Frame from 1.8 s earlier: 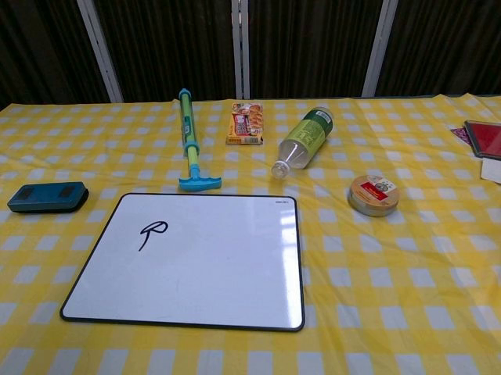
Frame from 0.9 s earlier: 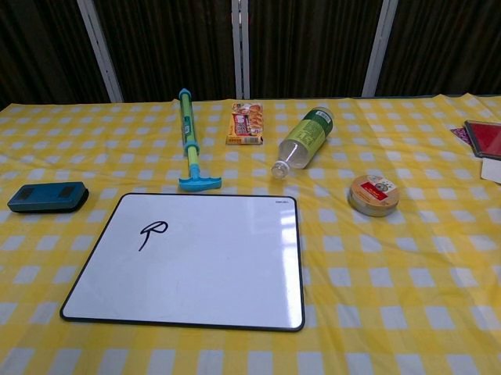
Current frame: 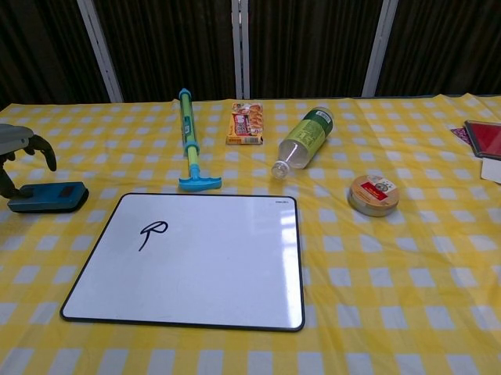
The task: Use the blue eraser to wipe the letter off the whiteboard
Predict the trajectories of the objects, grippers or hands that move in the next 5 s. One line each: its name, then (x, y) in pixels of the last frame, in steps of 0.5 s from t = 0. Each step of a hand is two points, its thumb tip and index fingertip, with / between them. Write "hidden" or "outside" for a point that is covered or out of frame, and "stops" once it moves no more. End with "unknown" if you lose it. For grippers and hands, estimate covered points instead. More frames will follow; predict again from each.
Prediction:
blue eraser: (49, 198) (49, 198) (49, 198) (53, 191) (63, 174) (135, 173) (172, 208) (174, 220) (161, 212) (203, 237) (167, 230)
five-fingered robot hand: (31, 195)/(53, 170) (46, 203)/(67, 177) (54, 204)/(74, 180) (60, 200)/(77, 174) (74, 185)/(85, 158) (139, 187)/(153, 155) (176, 224)/(192, 189) (177, 236)/(195, 202) (164, 227)/(181, 193) (207, 252)/(224, 216) (170, 246)/(189, 210)

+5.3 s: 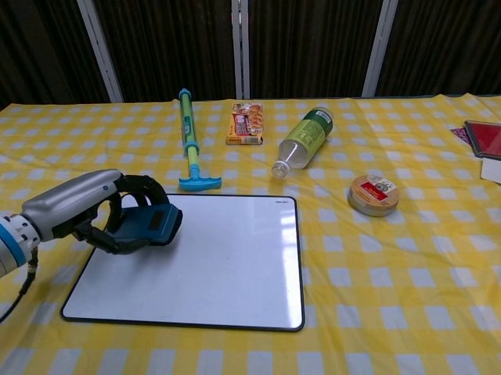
blue eraser: (146, 226) (158, 198) (197, 207) (185, 209) (162, 200) (182, 187) (203, 209) (181, 203) (172, 173) (136, 170) (69, 197)
five-fingered robot hand: (148, 241)/(168, 206) (162, 211)/(177, 177) (204, 222)/(215, 187) (193, 223)/(203, 189) (169, 214)/(180, 178) (188, 201)/(199, 165) (212, 223)/(222, 189) (190, 217)/(199, 183) (181, 185)/(190, 150) (144, 185)/(157, 150) (75, 215)/(96, 179)

